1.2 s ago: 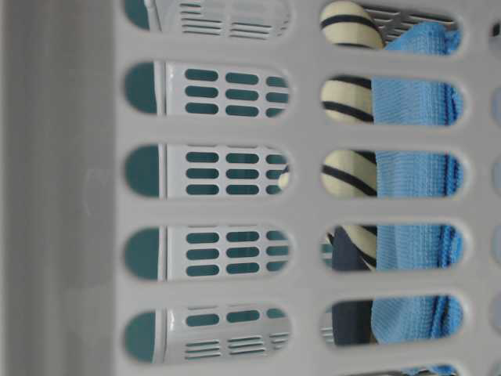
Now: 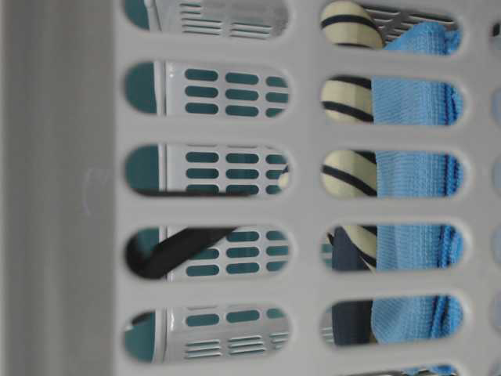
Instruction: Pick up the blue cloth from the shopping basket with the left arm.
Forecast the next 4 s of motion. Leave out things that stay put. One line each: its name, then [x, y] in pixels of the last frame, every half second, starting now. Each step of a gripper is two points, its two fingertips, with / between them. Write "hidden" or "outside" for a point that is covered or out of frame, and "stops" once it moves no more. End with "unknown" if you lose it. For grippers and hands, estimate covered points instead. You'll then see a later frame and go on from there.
blue cloth: [420, 196] [421, 198] [393, 197] [249, 179] hidden hidden hidden hidden [106, 172]
black gripper: [262, 200]/[258, 210] [380, 193]/[375, 206] [438, 185]/[433, 198] [269, 170]/[266, 178] outside outside outside outside outside

